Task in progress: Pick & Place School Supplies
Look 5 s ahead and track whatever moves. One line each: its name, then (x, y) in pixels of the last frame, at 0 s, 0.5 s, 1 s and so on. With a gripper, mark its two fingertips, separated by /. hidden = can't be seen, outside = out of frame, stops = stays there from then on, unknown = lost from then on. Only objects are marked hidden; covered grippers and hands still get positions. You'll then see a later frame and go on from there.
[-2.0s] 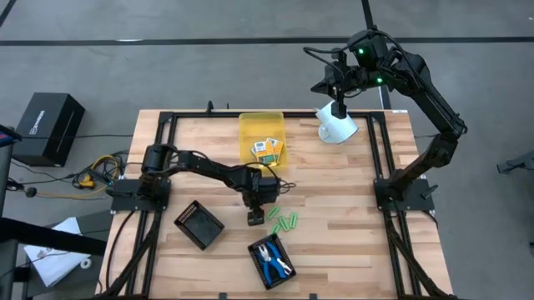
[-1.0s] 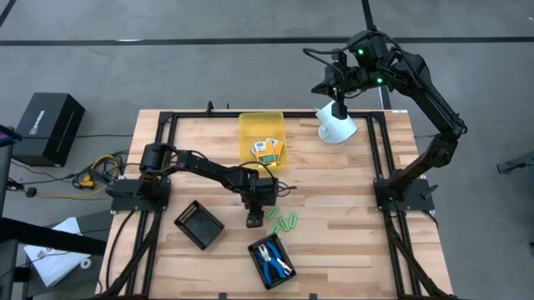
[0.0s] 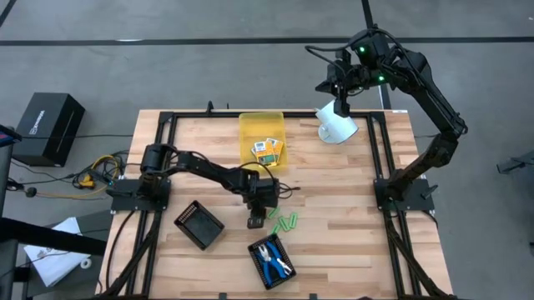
black mesh basket: (199, 225) (199, 225) (199, 225) (199, 225) (199, 225) (199, 225) (199, 225) (199, 225) (199, 225) (193, 227) (188, 230)
green battery: hidden hidden hidden (253, 204) (253, 204) (253, 204) (253, 205) (252, 203) (248, 191) hidden hidden
robot's left gripper: (260, 217)/(260, 217) (254, 201)/(254, 201) (255, 185)/(255, 186) (248, 186)/(247, 194) (244, 190)/(238, 199) (255, 193)/(248, 201) (254, 199)/(248, 207) (254, 200)/(251, 205) (254, 185)/(254, 186) (212, 214)/(213, 215) (199, 224)/(200, 225)
robot's right gripper: (316, 90)/(316, 90) (311, 80)/(311, 80) (315, 66)/(315, 66) (317, 65)/(318, 60) (316, 70)/(318, 61) stops

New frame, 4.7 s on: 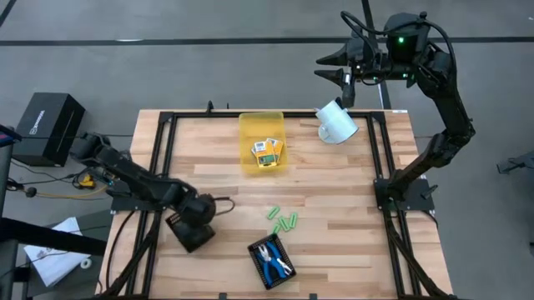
black mesh basket: (190, 228) (187, 231) (185, 232) (185, 232) (185, 232) (202, 220) (211, 210) stops
green battery: hidden hidden hidden hidden hidden (215, 210) (223, 203) stops
robot's left gripper: (200, 224)/(201, 225) (201, 222)/(202, 223) (199, 211)/(200, 212) (183, 227)/(183, 229) (185, 238)/(185, 239) (204, 220)/(204, 221) (222, 203)/(223, 205) (220, 207)/(223, 214) (234, 193)/(236, 198) (271, 159)/(273, 164) (277, 151)/(280, 156)
robot's right gripper: (315, 72)/(316, 63) (315, 72)/(316, 63) (315, 71)/(316, 63) (315, 72)/(316, 63) (314, 72)/(316, 63) (314, 72)/(316, 63) (314, 72)/(316, 63) (315, 71)/(316, 63) (315, 68)/(316, 60) (336, 100)/(339, 96) (331, 143)/(333, 139)

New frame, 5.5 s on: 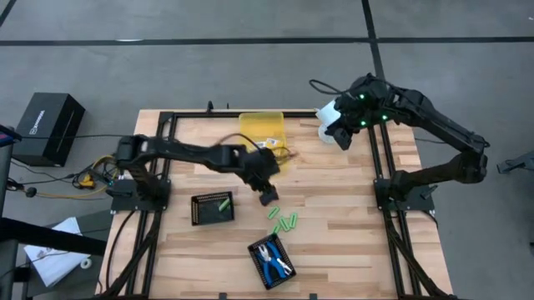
green battery: (273, 212) (273, 212) hidden hidden hidden hidden (280, 203) stops
robot's left gripper: (273, 190)/(277, 197) (267, 203)/(273, 210) (270, 202)/(276, 209) (272, 215)/(279, 222) (271, 211)/(275, 215) (274, 210)/(275, 211) (283, 192)/(283, 192) (283, 194)/(284, 195) (274, 167)/(278, 170) (238, 152)/(240, 153) (238, 177)/(240, 177)
robot's right gripper: (325, 133)/(327, 129) (323, 128)/(325, 124) (319, 130)/(320, 126) (314, 130)/(316, 125) (315, 130)/(316, 126) (318, 124)/(318, 119) (319, 120)/(319, 116) (328, 144)/(327, 139) (327, 168)/(327, 164) (297, 181)/(295, 175) (294, 197)/(292, 193)

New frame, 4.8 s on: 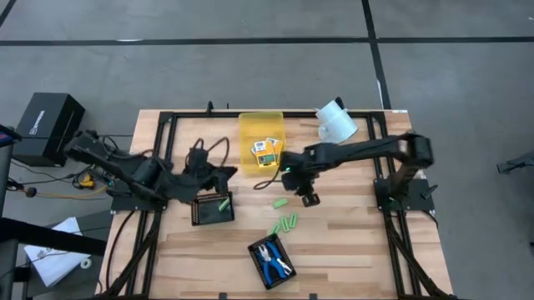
green battery: (280, 203) (280, 203) (279, 203) (279, 203) (274, 201) (268, 199) (255, 198) (233, 200) (220, 205) (208, 208) (199, 209)
robot's left gripper: (235, 166)/(237, 167) (239, 181)/(241, 182) (218, 171)/(220, 172) (216, 172)/(217, 174) (217, 178)/(219, 180) (215, 186)/(216, 188) (211, 186)/(213, 188) (210, 183)/(211, 185) (200, 167)/(201, 169) (193, 157)/(194, 158) (193, 157)/(194, 159)
robot's right gripper: (295, 194)/(293, 190) (286, 199)/(282, 192) (281, 205)/(278, 197) (281, 207)/(278, 200) (276, 199)/(275, 191) (273, 197)/(272, 195) (260, 204)/(259, 202) (234, 203)/(234, 201) (215, 209)/(214, 208) (210, 203)/(210, 201) (209, 205)/(207, 195)

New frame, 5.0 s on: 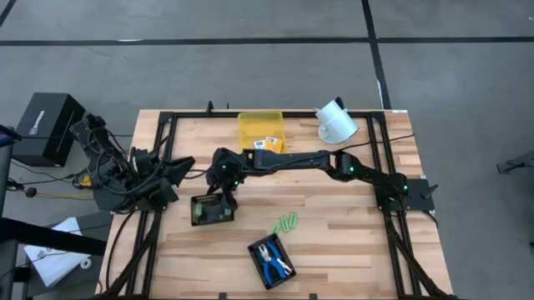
robot's left gripper: (193, 157)/(194, 159) (194, 158)/(195, 160) (221, 182)/(222, 184) (261, 193)/(263, 194) (277, 188)/(279, 189) (275, 176)/(276, 177) (271, 176)/(272, 177) (271, 180)/(271, 181) (270, 178)/(270, 180) (269, 179)/(270, 181) (270, 175)/(271, 177)
robot's right gripper: (209, 205)/(207, 195) (211, 204)/(209, 197) (264, 197)/(260, 191) (295, 194)/(293, 191) (333, 198)/(331, 195) (319, 193)/(319, 193) (299, 218)/(299, 218) (287, 224)/(287, 224) (294, 220)/(294, 220) (297, 199)/(297, 199) (294, 180)/(294, 180)

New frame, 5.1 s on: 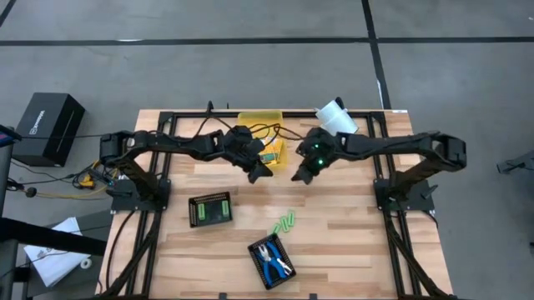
green battery: (290, 218) (290, 218) (290, 218) (290, 218) (290, 218) (290, 218) (288, 219) (277, 218) (265, 214) stops
green battery: (285, 224) (285, 224) (285, 224) (285, 224) (285, 224) (285, 224) (283, 224) (274, 223) (267, 223) stops
robot's left gripper: (272, 173)/(273, 175) (274, 168)/(275, 170) (276, 172)/(276, 173) (275, 188)/(279, 191) (279, 200)/(281, 202) (280, 193)/(281, 195) (278, 193)/(280, 195) (253, 157)/(255, 158) (229, 153)/(231, 154) (228, 163)/(230, 163) (228, 169)/(230, 170)
robot's right gripper: (291, 180)/(291, 180) (287, 187)/(287, 187) (286, 168)/(286, 168) (310, 141)/(310, 141) (333, 185)/(333, 185) (323, 214)/(323, 214) (303, 222)/(303, 222) (278, 217)/(278, 217) (259, 197)/(259, 197) (286, 223)/(286, 223) (265, 218)/(265, 218)

